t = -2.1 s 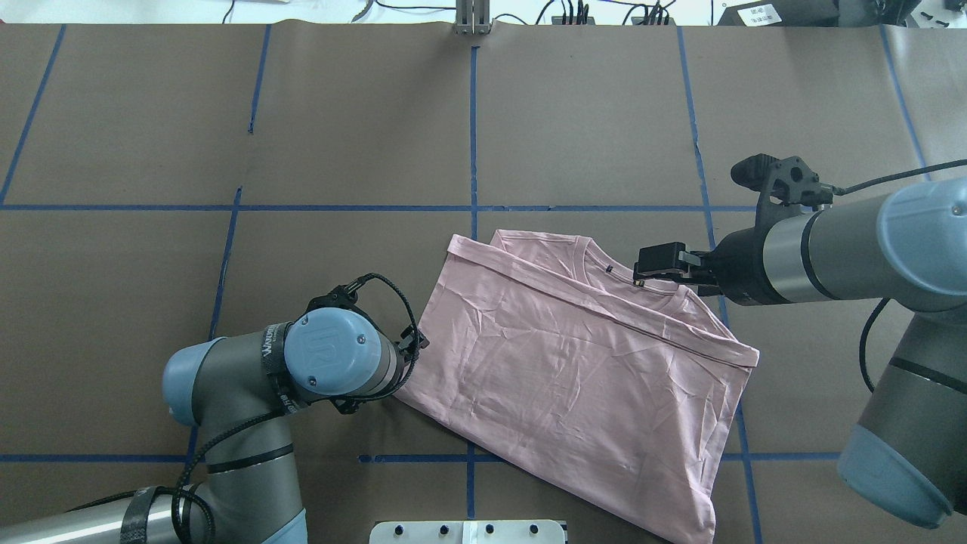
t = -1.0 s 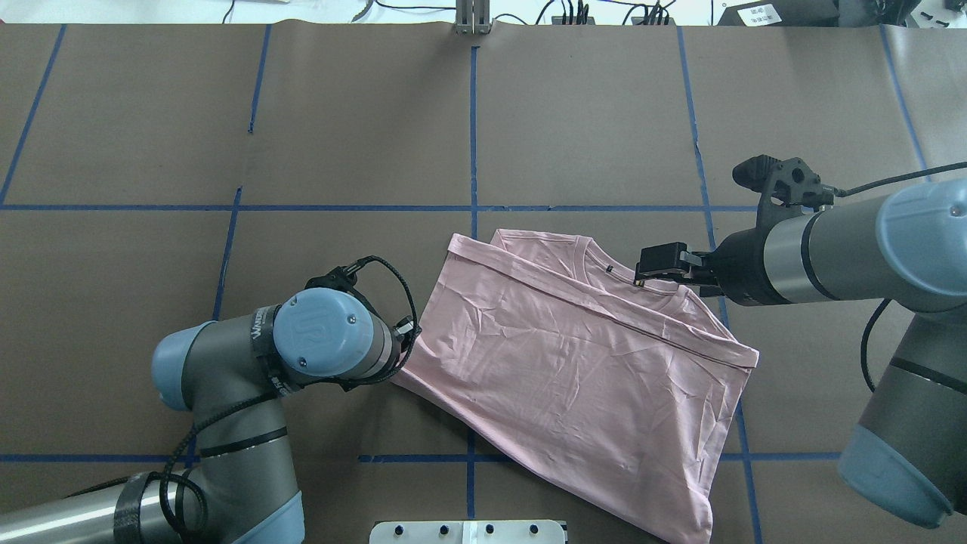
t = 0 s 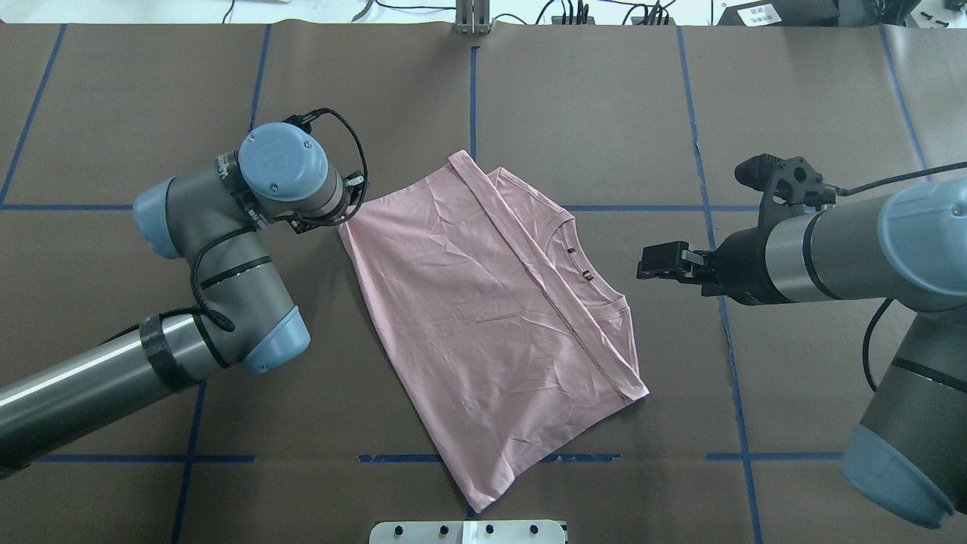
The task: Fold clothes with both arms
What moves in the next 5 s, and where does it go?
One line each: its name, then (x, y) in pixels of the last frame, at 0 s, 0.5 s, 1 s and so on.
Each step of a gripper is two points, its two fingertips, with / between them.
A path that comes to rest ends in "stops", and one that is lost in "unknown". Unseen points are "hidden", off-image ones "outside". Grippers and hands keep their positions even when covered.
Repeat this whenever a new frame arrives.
pink shirt: (489, 319) (454, 272) (444, 249) stops
robot's left gripper: (339, 210)/(340, 210) (355, 124)/(356, 124) (383, 88)/(385, 87) (379, 98)/(409, 80) (350, 162)/(393, 134) (338, 255)/(381, 220) (330, 356)/(375, 316) (316, 381)/(360, 341) (312, 396)/(357, 356) (315, 399)/(356, 362) (337, 381)/(338, 381)
robot's right gripper: (640, 272)/(699, 287) (639, 269)/(698, 284) (643, 262)/(702, 278) (644, 254)/(703, 271) (634, 239)/(693, 260) (606, 230)/(663, 255) stops

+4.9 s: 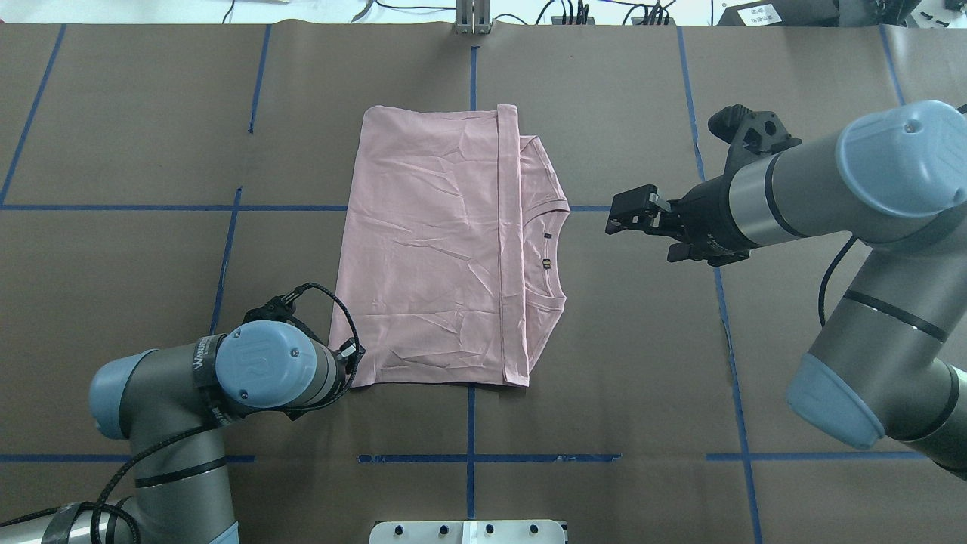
robot's right gripper: (609, 228)/(666, 253) (611, 227)/(667, 254) (586, 265)/(643, 294) (537, 320)/(591, 349) (502, 350)/(556, 378) (495, 354)/(547, 381) (507, 356)/(558, 382) (506, 357)/(557, 383) (496, 358)/(547, 384) (498, 364)/(549, 389) (506, 370)/(538, 386)

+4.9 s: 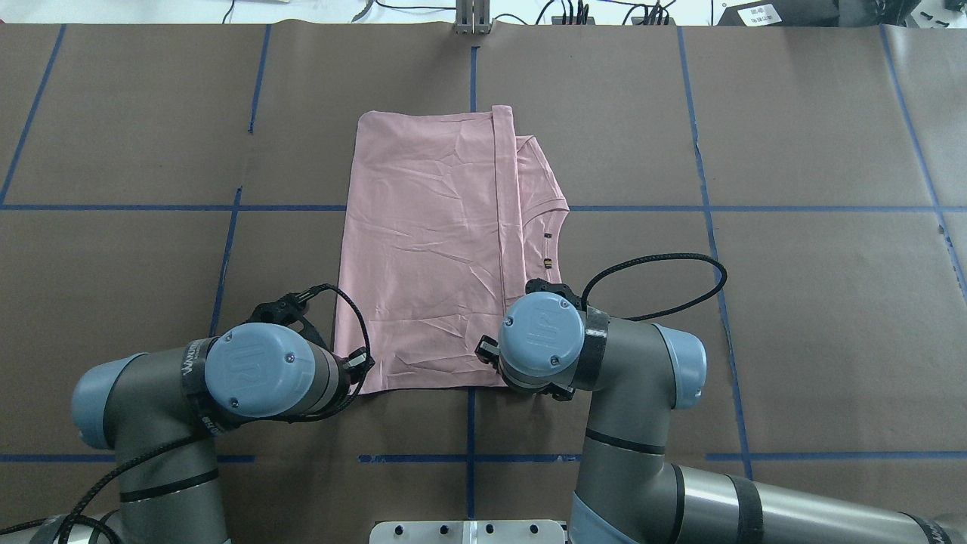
pink shirt: (446, 252) (450, 259) (450, 264) (451, 291) (452, 318) (454, 305) (458, 287) (461, 268) (460, 241) (464, 224) (464, 224)
robot's left gripper: (343, 387)/(344, 387) (342, 387)/(343, 386) (344, 388)/(345, 387) (349, 419)/(350, 418) (350, 460)/(351, 460) (350, 414)/(351, 413) (367, 342)/(368, 342) (361, 271)/(362, 271) (354, 174)/(356, 172) (314, 143)/(346, 118) (297, 135)/(341, 106)
robot's right gripper: (503, 368)/(541, 387) (520, 377)/(524, 379) (514, 376)/(518, 378) (507, 394)/(511, 396) (512, 434)/(516, 436) (518, 393)/(522, 395) (509, 340)/(513, 342) (507, 269)/(511, 271) (508, 181)/(511, 184) (516, 130)/(543, 150) (543, 89)/(586, 117)

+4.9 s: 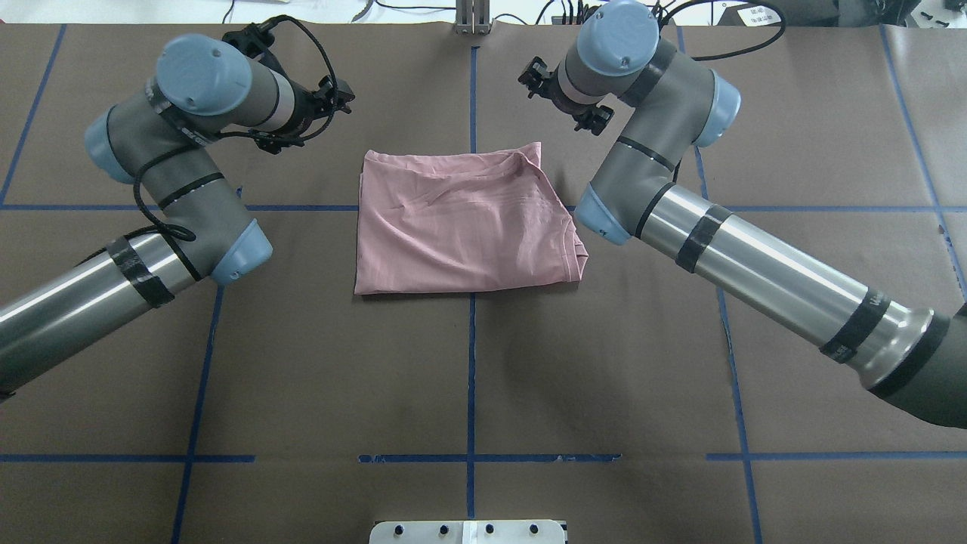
robot's left gripper: (301, 138)/(344, 109) (201, 106)/(252, 86) (40, 96)/(100, 97) outside outside outside outside outside outside outside outside
robot's right gripper: (535, 95)/(578, 124) (650, 72)/(702, 88) (804, 100)/(861, 94) (900, 140)/(950, 137) outside outside outside outside outside stops

